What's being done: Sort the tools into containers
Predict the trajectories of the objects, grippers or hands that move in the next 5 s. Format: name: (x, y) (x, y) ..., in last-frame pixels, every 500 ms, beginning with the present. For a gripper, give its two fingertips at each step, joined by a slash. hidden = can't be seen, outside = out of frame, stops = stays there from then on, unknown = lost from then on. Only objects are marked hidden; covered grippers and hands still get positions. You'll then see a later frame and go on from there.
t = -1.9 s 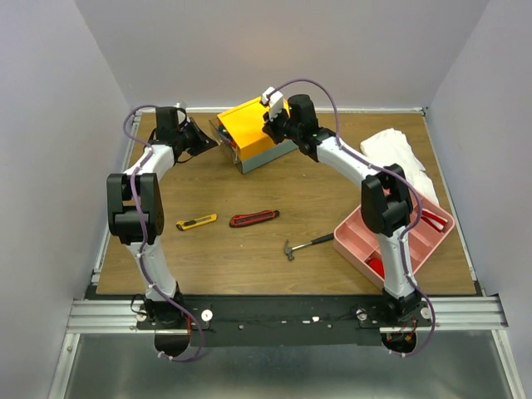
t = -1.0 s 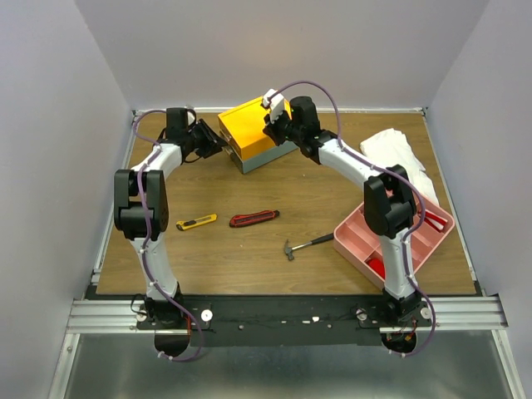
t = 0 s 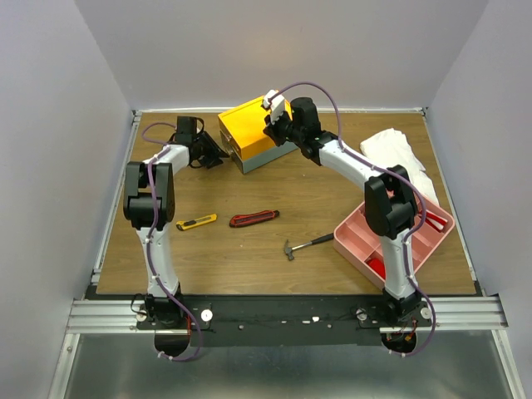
yellow utility knife: (197, 222) (197, 222) (197, 222) (197, 222) (197, 222) (197, 222) (197, 222) (197, 222) (197, 222) (197, 220) (209, 173)
lower translucent drawer: (251, 145) (251, 145) (251, 145) (251, 145) (251, 145) (232, 154) (221, 159) stops
robot's left gripper: (223, 161)/(227, 156) (223, 159)/(228, 154) (223, 159)/(228, 153) (225, 157)/(229, 152) (224, 158)/(229, 153) (207, 167)/(212, 162) (194, 162)/(203, 156) (193, 199)/(201, 208) (197, 215)/(202, 226) (199, 221)/(199, 222) (210, 177)/(210, 177)

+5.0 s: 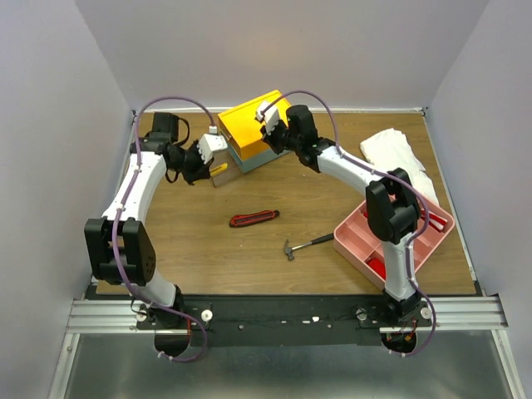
yellow utility knife: (209, 173) (214, 149) (215, 152) (216, 162) (217, 163) stops
red and black utility knife: (254, 219) (254, 219) (254, 219) (254, 219) (254, 218) (253, 216) (245, 203) (201, 149) (209, 149) (227, 154) (232, 155)
robot's left gripper: (210, 176)/(210, 176) (218, 147)/(218, 147) (217, 142)/(217, 142) (208, 147)/(215, 139) (177, 132)/(186, 126) (180, 155)/(189, 149) (179, 155)/(188, 149) (173, 157)/(181, 151) (172, 163)/(181, 158) (170, 161)/(178, 155) (181, 159)/(181, 159)
robot's right gripper: (262, 140)/(262, 140) (269, 157)/(269, 157) (270, 155)/(270, 155) (262, 181)/(263, 167) (258, 229)/(254, 216) (256, 219)/(255, 216) (250, 210)/(250, 210) (200, 148)/(200, 148) (209, 152)/(209, 152) (210, 141)/(219, 125) (270, 91)/(270, 91)

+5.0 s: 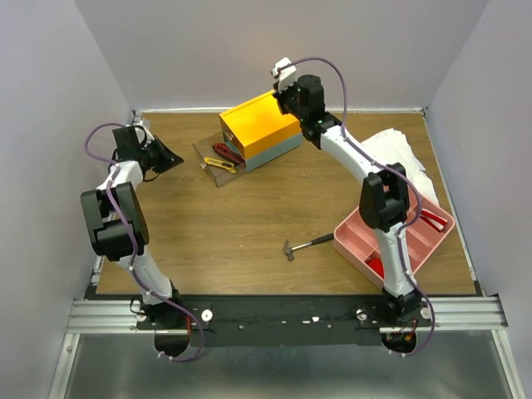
yellow utility knife: (220, 165) (222, 164) (234, 157) hidden hidden hidden hidden hidden hidden hidden hidden
small black-handled hammer: (308, 245) (308, 245) (308, 245) (308, 245) (308, 245) (308, 245) (308, 245) (308, 245) (304, 241) (284, 218) hidden
lower translucent drawer: (223, 159) (225, 157) (243, 150) (252, 146) stops
robot's left gripper: (182, 159)/(182, 159) (198, 156)/(198, 156) (225, 145)/(225, 145) (228, 144)/(228, 144) (198, 143)/(203, 137) (269, 188)/(275, 198) (290, 230)/(292, 241) (303, 236)/(305, 246) (304, 244)/(305, 247) (281, 221)/(281, 221) (282, 148)/(282, 148)
robot's right gripper: (273, 93)/(273, 93) (273, 113)/(273, 113) (267, 121)/(267, 121) (262, 124)/(262, 124) (285, 141)/(295, 125) (333, 130)/(355, 114) (374, 134)/(406, 118) (384, 151)/(417, 137) (386, 152)/(419, 138) (379, 153)/(410, 139) (373, 154)/(402, 140)

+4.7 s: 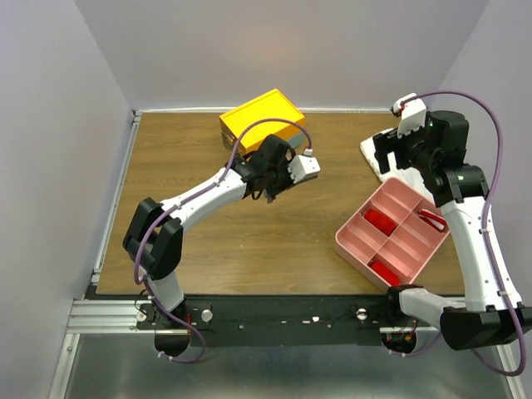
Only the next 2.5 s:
small black-handled hammer: (289, 185) hidden hidden hidden (264, 117) (264, 117)
robot's left gripper: (285, 189)/(285, 189) (271, 124)/(271, 124) (262, 114)/(262, 114) (251, 107)/(262, 121) (225, 58)/(253, 77) (198, 126)/(226, 139)
robot's right gripper: (377, 153)/(408, 140) (369, 154)/(397, 141) (365, 156)/(392, 144) (364, 159)/(391, 147) (361, 158)/(387, 147) (367, 161)/(395, 153)

